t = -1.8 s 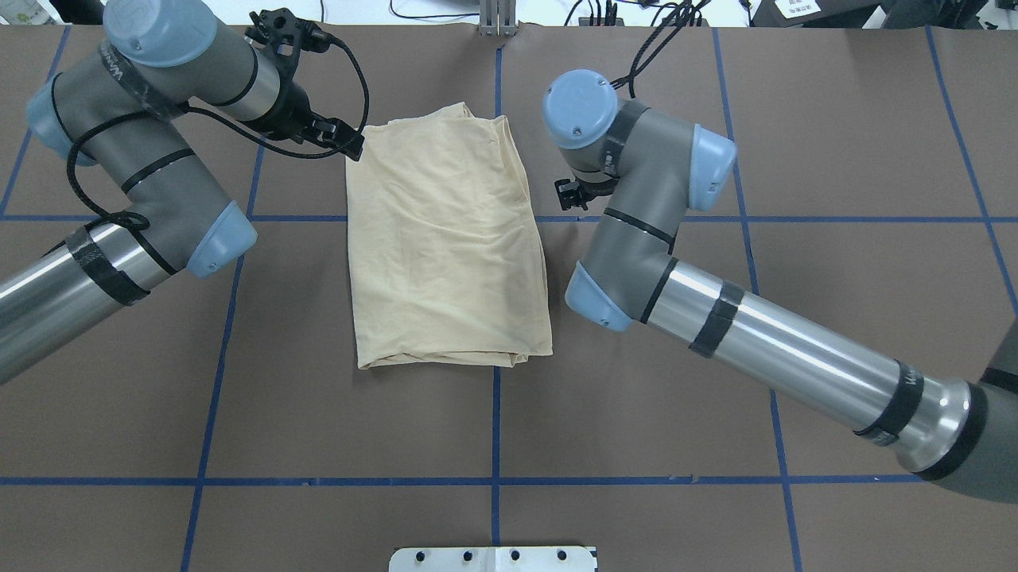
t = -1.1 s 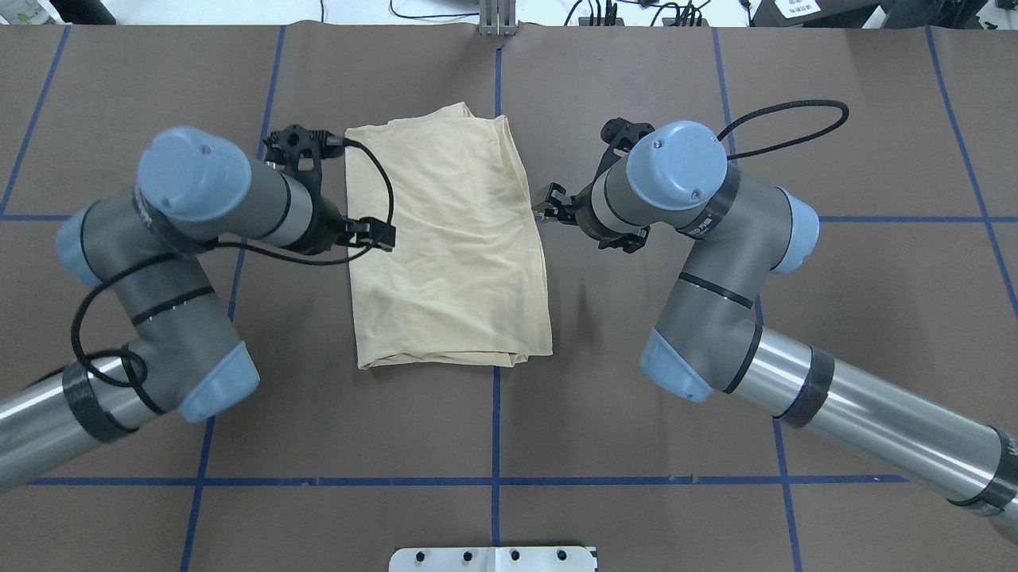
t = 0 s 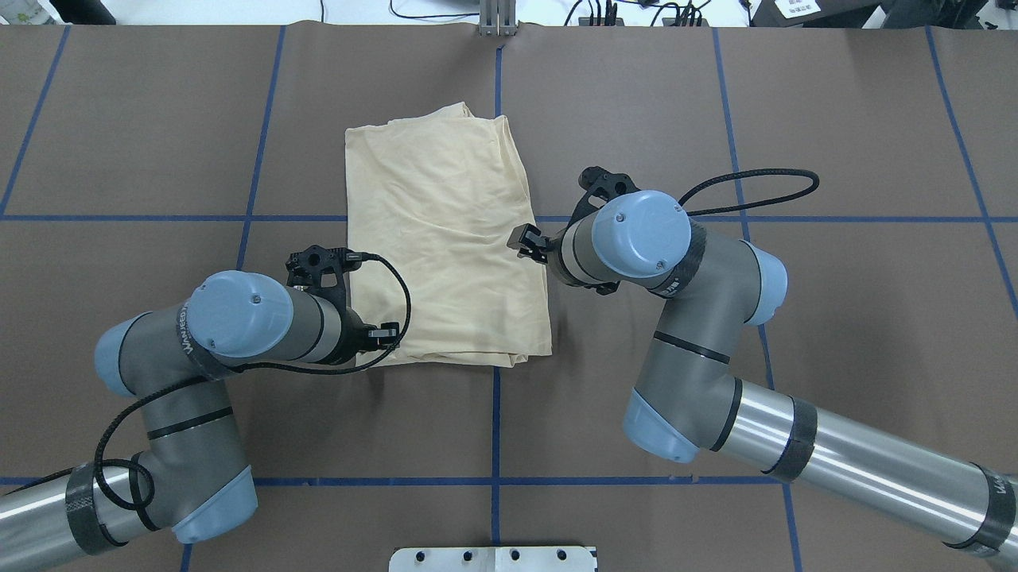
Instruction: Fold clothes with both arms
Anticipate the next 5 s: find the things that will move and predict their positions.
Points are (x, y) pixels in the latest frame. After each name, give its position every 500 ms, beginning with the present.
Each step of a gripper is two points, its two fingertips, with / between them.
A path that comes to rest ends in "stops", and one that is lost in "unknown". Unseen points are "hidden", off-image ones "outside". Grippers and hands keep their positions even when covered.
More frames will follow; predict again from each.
cream cloth garment: (447, 241) (447, 241) (447, 241) (447, 241) (447, 241) (447, 241) (447, 241) (447, 241) (447, 241) (448, 244) (466, 288)
robot's left gripper: (366, 345)/(394, 343) (350, 349)/(388, 346) (350, 360)/(387, 357) (362, 364)/(386, 362) (372, 362)/(373, 362) (373, 361)/(375, 361) (375, 361)/(376, 361) (373, 362)/(375, 361) (373, 362)/(374, 362) (378, 361)/(379, 361) (393, 377)/(394, 377)
robot's right gripper: (523, 253)/(575, 279) (521, 258)/(573, 284) (519, 262)/(571, 287) (521, 263)/(572, 288) (519, 266)/(571, 293) (517, 314)/(563, 349) (508, 333)/(546, 367) (493, 328)/(523, 358) (495, 339)/(516, 359) (505, 341)/(507, 344) (534, 372)/(536, 374)

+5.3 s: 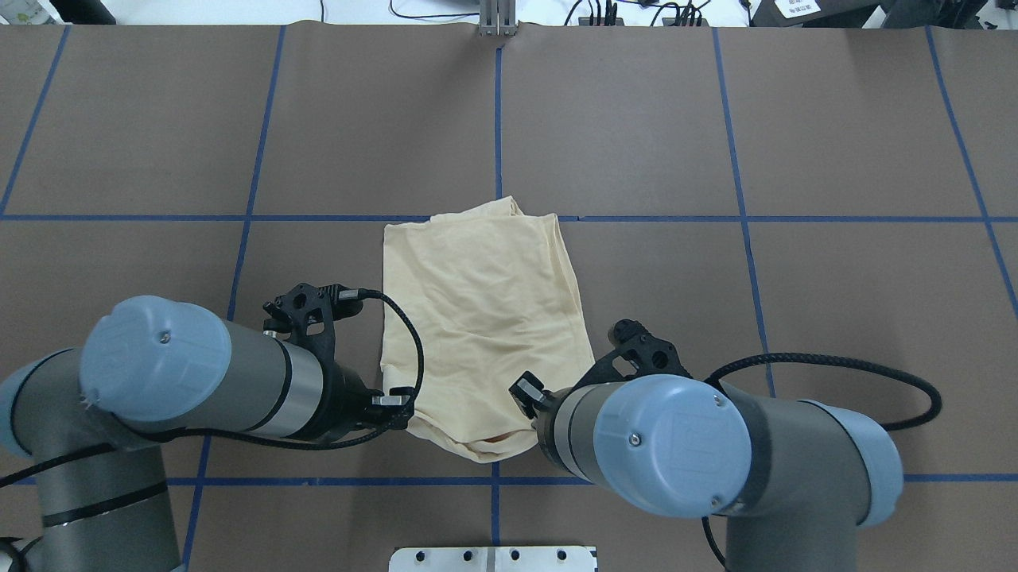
cream cloth garment: (484, 334) (484, 334) (485, 310) (483, 299) stops
robot's left gripper: (402, 418)/(404, 417) (399, 412)/(401, 412) (405, 300)/(407, 300) (397, 247)/(399, 247) (393, 235)/(401, 234) (362, 219)/(418, 222) (309, 193)/(367, 205) (136, 129)/(192, 158) outside outside outside
robot's right gripper: (540, 419)/(542, 421) (559, 380)/(561, 383) (539, 273)/(541, 275) (535, 235)/(538, 237) (529, 218)/(545, 229) (513, 195)/(562, 228) (557, 194)/(611, 218) (771, 163)/(835, 168) (1005, 168)/outside outside outside

